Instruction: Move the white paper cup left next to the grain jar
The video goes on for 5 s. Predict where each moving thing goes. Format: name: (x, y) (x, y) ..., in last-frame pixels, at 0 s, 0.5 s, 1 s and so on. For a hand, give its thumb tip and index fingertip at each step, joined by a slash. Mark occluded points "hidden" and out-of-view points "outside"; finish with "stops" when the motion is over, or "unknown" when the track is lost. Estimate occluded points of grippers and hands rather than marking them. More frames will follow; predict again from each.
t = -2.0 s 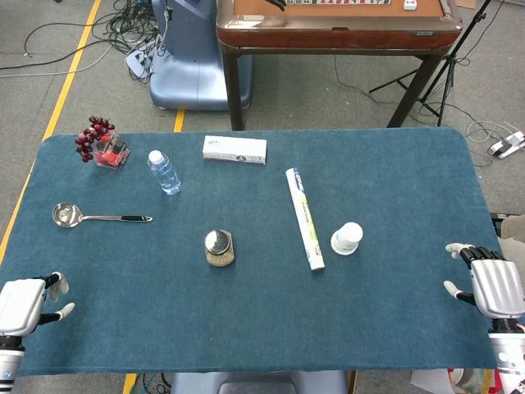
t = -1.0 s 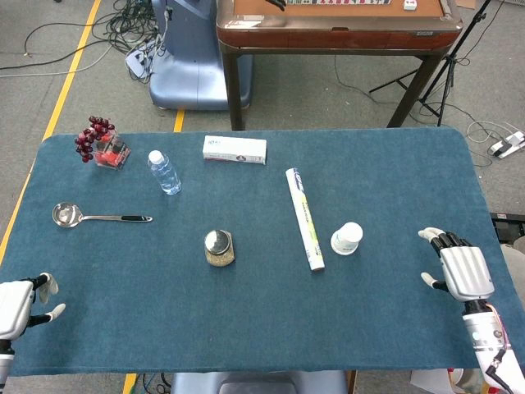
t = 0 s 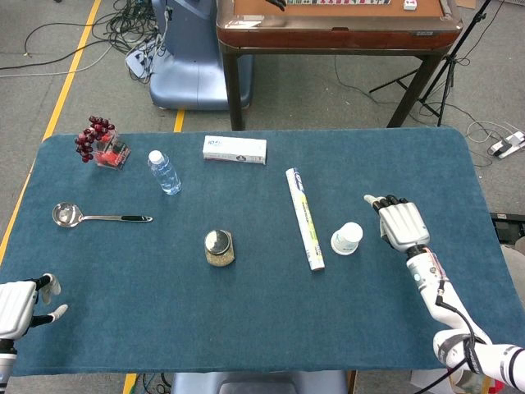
white paper cup: (346, 239) (346, 239) (347, 240) (348, 242) (354, 250) (362, 262) (368, 271) (372, 278) (378, 284) stops
left robot hand: (66, 307)/(59, 293) (68, 307)/(60, 294) (69, 308)/(62, 295) (69, 308)/(62, 295) (70, 308)/(63, 295) (71, 309)/(64, 295) (72, 309)/(65, 296) (73, 310)/(66, 296) stops
right robot hand: (382, 223)/(365, 197) (360, 225)/(343, 202) (348, 228)/(330, 207) (347, 233)/(330, 214) (350, 239)/(333, 220) (355, 247)/(337, 228) (357, 254)/(338, 235) (361, 260)/(341, 240) (370, 264)/(351, 240) (386, 253)/(368, 218) (418, 278)/(401, 227)

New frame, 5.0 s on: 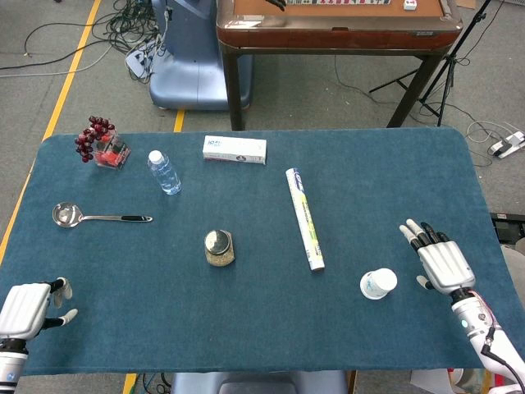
white paper cup: (378, 284) (378, 284) (371, 285) (359, 288) (340, 294) (322, 299) (317, 301) (317, 301) (317, 301) (306, 290) (297, 276)
right robot hand: (418, 278)/(401, 227) (406, 277)/(389, 228) (390, 278)/(369, 233) (374, 281)/(350, 238) (355, 286)/(328, 244) (334, 286)/(305, 247) (334, 284)/(307, 243) (343, 305)/(311, 265) (322, 312)/(289, 278) (309, 300)/(277, 267) (298, 287)/(267, 254)

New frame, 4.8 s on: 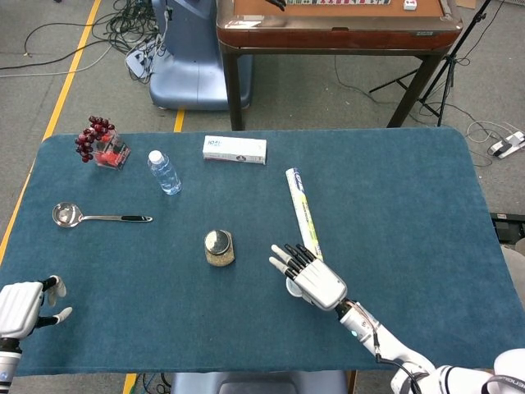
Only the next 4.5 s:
white paper cup: (299, 282) (294, 268) (291, 258) (290, 254) (290, 254) (285, 252) (274, 245) (267, 240) stops
right robot hand: (301, 293)/(270, 259) (292, 279)/(262, 245) (285, 268)/(256, 234) (295, 265)/(266, 229) (303, 262)/(274, 225) (295, 257)/(268, 221) (283, 251)/(256, 215) (277, 249)/(250, 211) (309, 255)/(281, 214) (369, 261)/(343, 214)

